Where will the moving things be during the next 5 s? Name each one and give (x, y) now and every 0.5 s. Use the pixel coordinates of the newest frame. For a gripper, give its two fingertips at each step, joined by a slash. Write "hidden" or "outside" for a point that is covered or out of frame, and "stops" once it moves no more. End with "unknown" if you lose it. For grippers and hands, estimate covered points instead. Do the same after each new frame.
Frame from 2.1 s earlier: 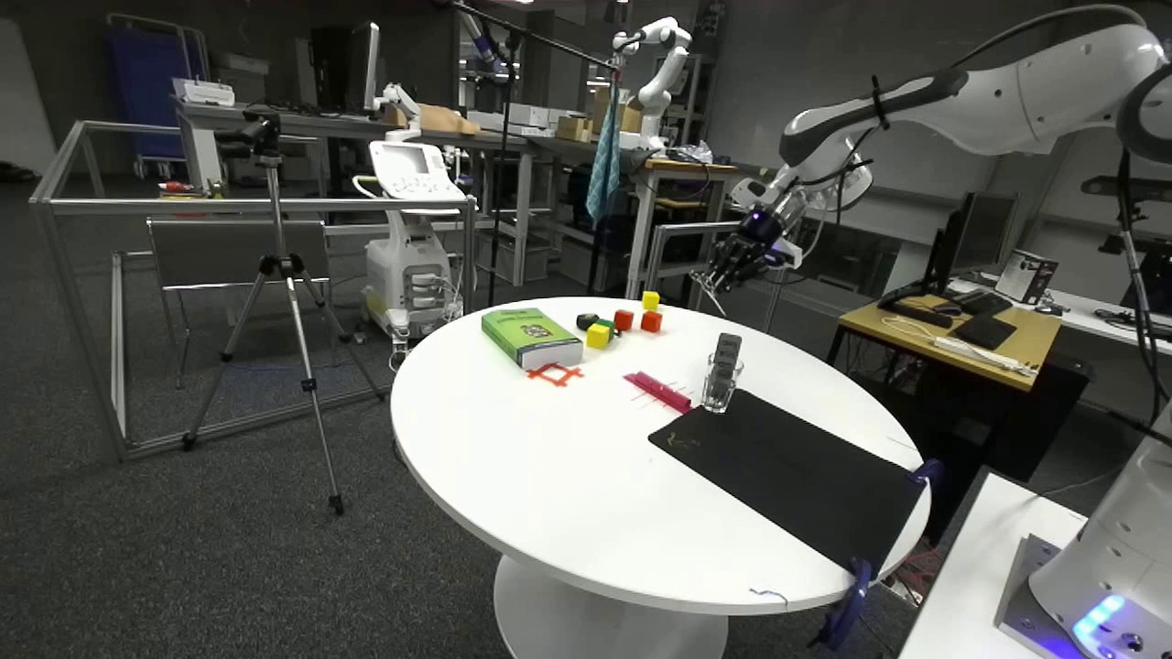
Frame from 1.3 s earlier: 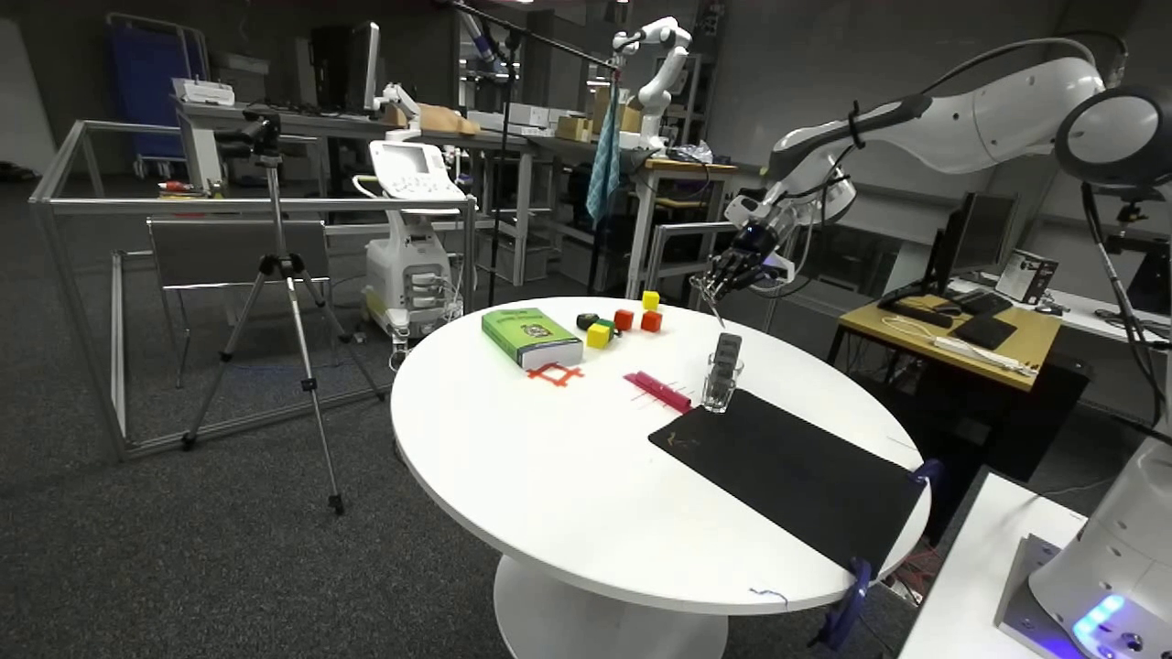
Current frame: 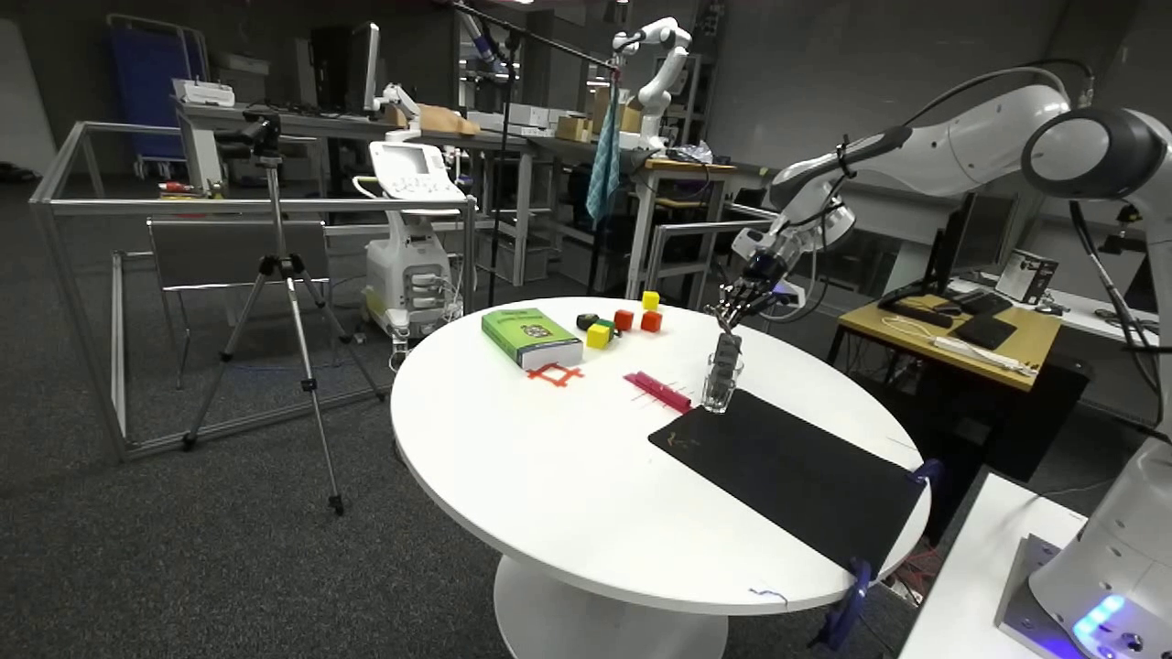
small metal scissors: (721, 328) (721, 337) (718, 333) (713, 329) (708, 332) (708, 334) (711, 335) (715, 345) (716, 360) stops
gripper: (722, 328)/(728, 329) (721, 339)/(727, 341) (718, 333)/(724, 334) (712, 331)/(718, 332) (706, 333)/(712, 334) (705, 336)/(711, 338) (708, 337)/(714, 338) (710, 339)/(716, 340) (703, 338)/(723, 342) (697, 333)/(732, 341) (692, 324)/(728, 332)

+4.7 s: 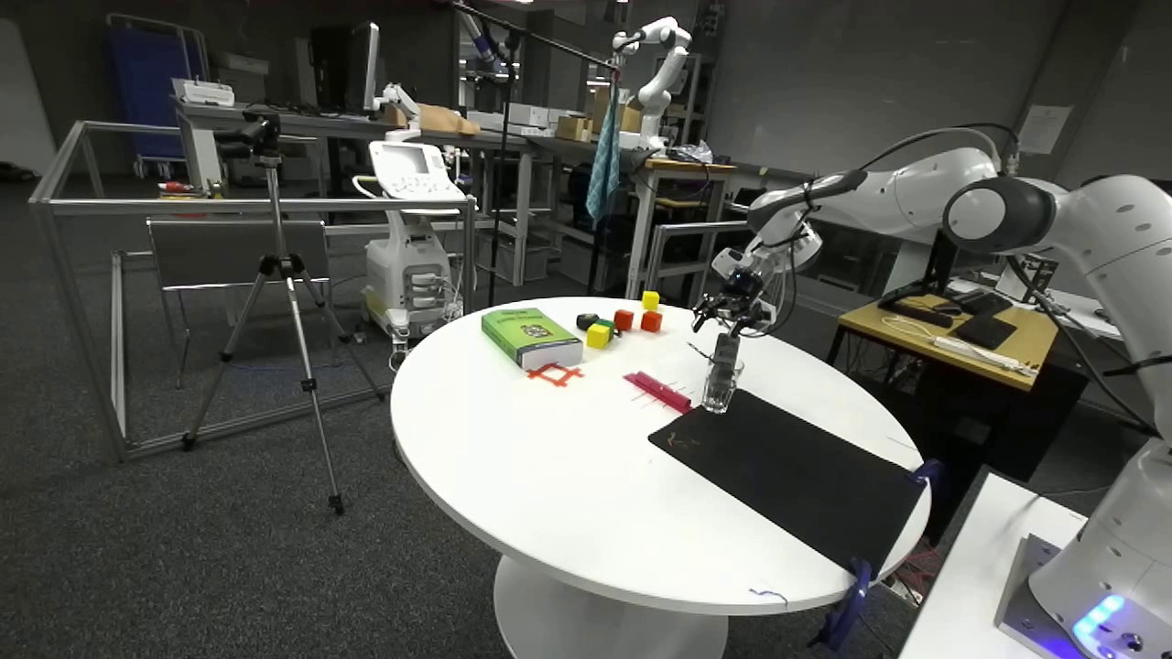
gripper: (696, 333)/(729, 340) (690, 309)/(726, 319) (686, 290)/(722, 304) (677, 307)/(714, 323) (664, 321)/(696, 344) (663, 335)/(692, 363) (671, 338)/(699, 365) (674, 341)/(698, 364) (678, 349)/(688, 359) (678, 338)/(678, 338) (684, 326)/(684, 326)

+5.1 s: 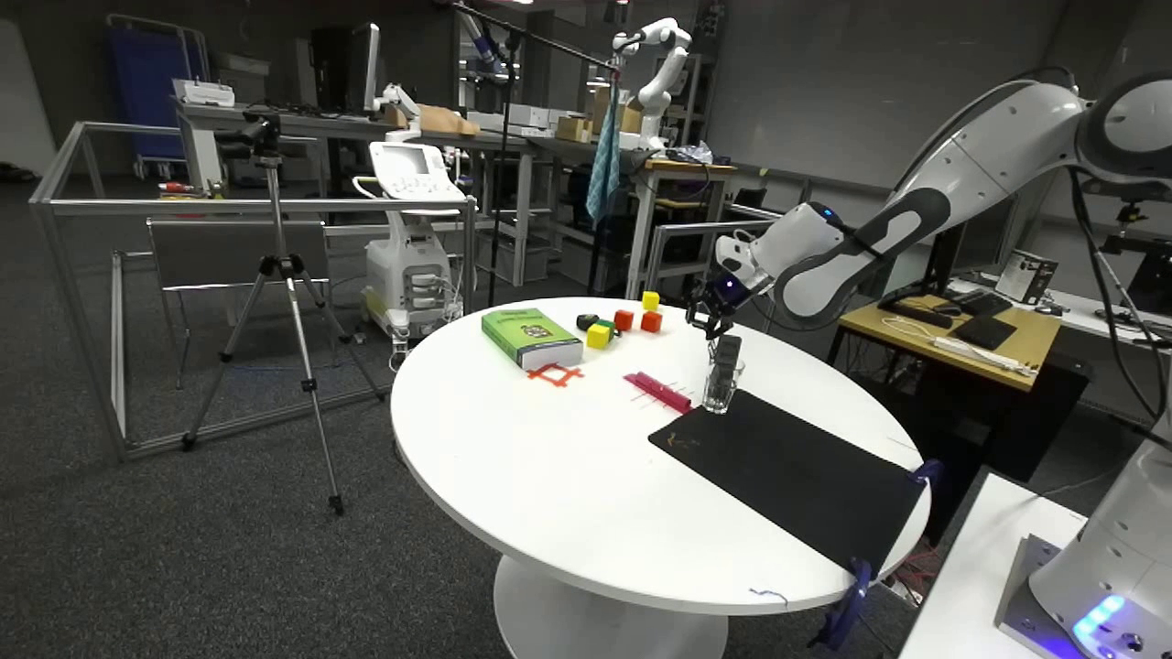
gripper: (684, 325)/(684, 325) (678, 292)/(686, 310) (699, 257)/(710, 291) (724, 253)/(732, 285) (730, 270)/(739, 299) (726, 301)/(741, 327) (709, 317)/(730, 341) (699, 326)/(726, 348) (692, 321)/(715, 344) (687, 320)/(707, 344) (685, 320)/(704, 344)

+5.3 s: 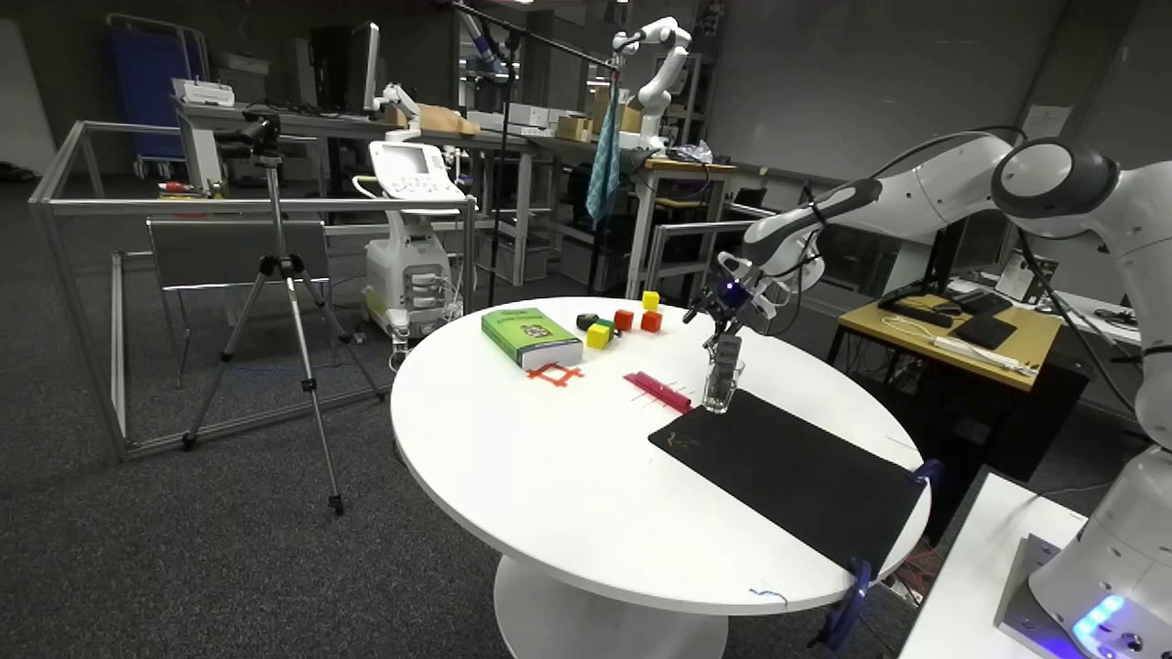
gripper: (686, 324)/(704, 347) (687, 332)/(707, 355) (688, 336)/(709, 359) (689, 339)/(710, 362) (689, 340)/(711, 362) (690, 343)/(712, 365) (691, 346)/(713, 368) (688, 346)/(710, 368) (686, 350)/(707, 371) (687, 360)/(711, 379) (689, 368)/(716, 385)

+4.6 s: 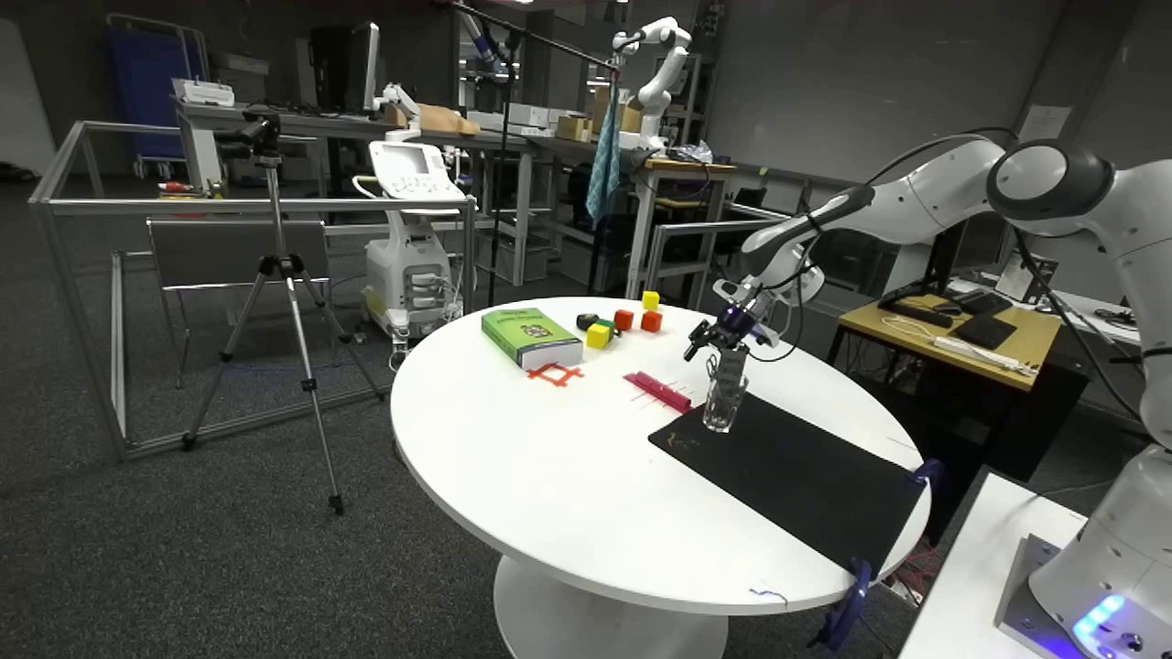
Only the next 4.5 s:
gripper: (687, 362)/(712, 380) (690, 369)/(717, 386) (695, 375)/(723, 391) (694, 374)/(723, 389) (694, 358)/(722, 375) (705, 292)/(726, 313) (733, 257)/(750, 272) (758, 250)/(772, 256) (776, 274)/(792, 287) (779, 285)/(797, 299)

